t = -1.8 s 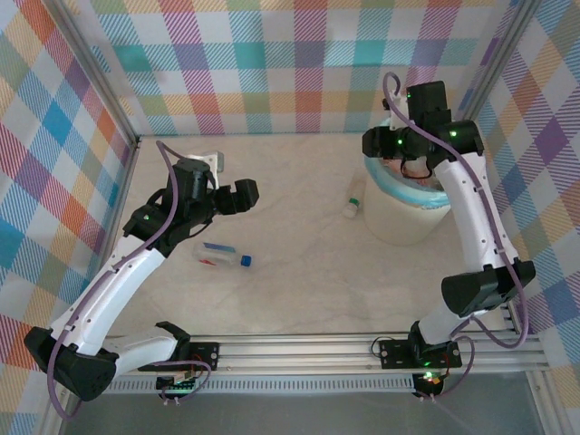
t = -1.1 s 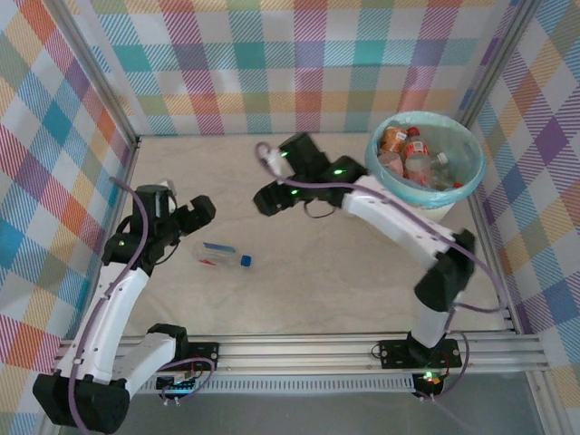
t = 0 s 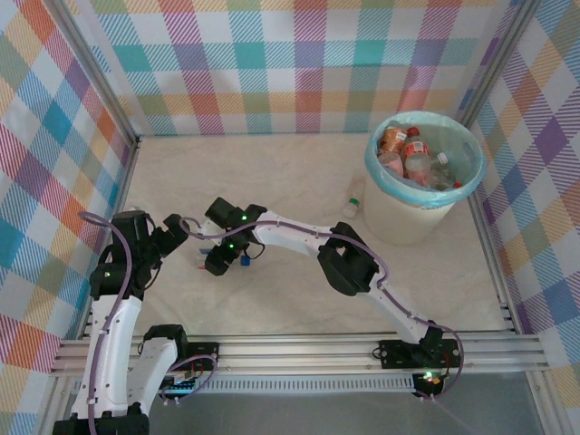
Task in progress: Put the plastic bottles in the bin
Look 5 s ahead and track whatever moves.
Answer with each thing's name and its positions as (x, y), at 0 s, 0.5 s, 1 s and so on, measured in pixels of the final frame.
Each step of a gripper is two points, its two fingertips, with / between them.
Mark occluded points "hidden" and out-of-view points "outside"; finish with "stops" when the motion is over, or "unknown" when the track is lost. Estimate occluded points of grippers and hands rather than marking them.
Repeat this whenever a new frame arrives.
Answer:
clear bottle with blue cap: (222, 257) (223, 238) (291, 169) (433, 116) hidden hidden hidden hidden hidden hidden hidden
clear bottle with green band: (355, 193) (355, 193) (355, 193) (355, 193) (355, 193) (355, 193) (355, 193) (355, 193) (352, 186) (349, 179) (335, 161)
robot's left gripper: (148, 247)/(177, 226) (144, 239)/(174, 219) (178, 207)/(206, 196) (270, 172)/(299, 180) (284, 179)/(313, 189) (286, 175)/(317, 184) (313, 181)/(339, 189) (332, 195)/(352, 200) (337, 207)/(354, 211) (343, 206)/(351, 207) (326, 196)/(334, 198)
robot's right gripper: (212, 271)/(224, 253) (214, 248)/(223, 234) (278, 173)/(292, 159) (419, 123)/(442, 119) (436, 146)/(463, 143) (431, 140)/(466, 140) (409, 160)/(436, 162) (405, 160)/(432, 160) (403, 162)/(430, 162) (402, 165)/(430, 164) (412, 155)/(443, 153)

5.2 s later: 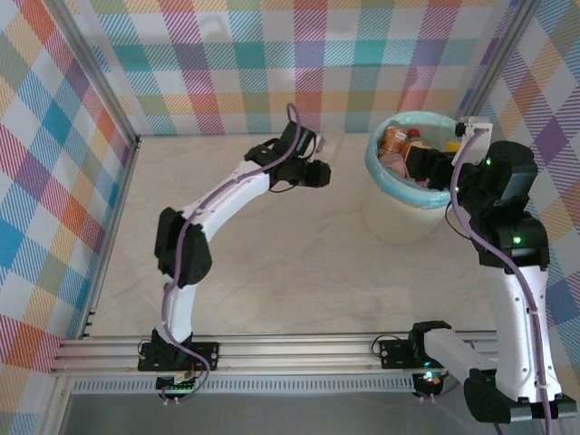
clear bottle with green band: (329, 154) (361, 119) (422, 131) (433, 130) (435, 137) (437, 143) (438, 144) (438, 144) (436, 139) (435, 133) (434, 126)
white bin with blue liner: (420, 177) (420, 177) (420, 177) (420, 177) (420, 177) (420, 177) (420, 177) (420, 177) (421, 171) (421, 165) (423, 158)
robot's left gripper: (317, 177)/(326, 179) (344, 152)/(354, 156) (408, 163)/(417, 166) (423, 160)/(438, 162) (421, 159)/(440, 162) (401, 147)/(421, 154) (240, 149)/(266, 153) (171, 209)/(200, 206) (162, 222)/(189, 217) (168, 222)/(194, 218) (185, 216)/(211, 217)
robot's right gripper: (412, 147)/(442, 146) (415, 148)/(443, 151) (434, 161)/(464, 164) (430, 168)/(459, 171) (429, 169)/(458, 173) (415, 164)/(441, 168) (347, 185)/(367, 178) (348, 233)/(366, 217) (372, 233)/(393, 226) (389, 230)/(412, 228) (379, 223)/(403, 219)

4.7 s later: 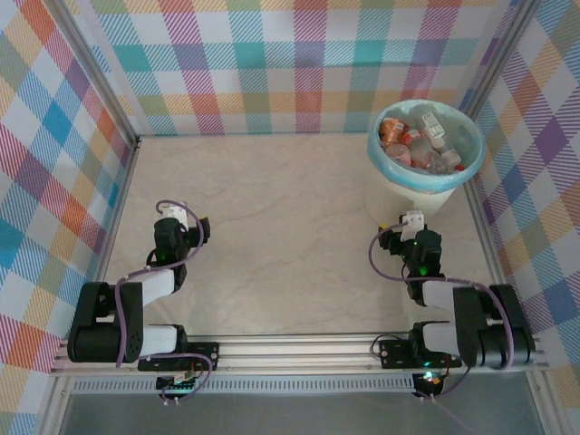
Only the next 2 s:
clear bottle with green band: (434, 130) (435, 123) (435, 118) stops
white bin with blue liner: (421, 162) (425, 155) stops
robot's left gripper: (174, 221)/(200, 219) (188, 216)/(214, 218) (194, 218)/(224, 221) (188, 214)/(218, 214) (188, 214)/(218, 214)
robot's right gripper: (383, 225)/(406, 222) (380, 221)/(407, 218) (388, 211)/(418, 213) stops

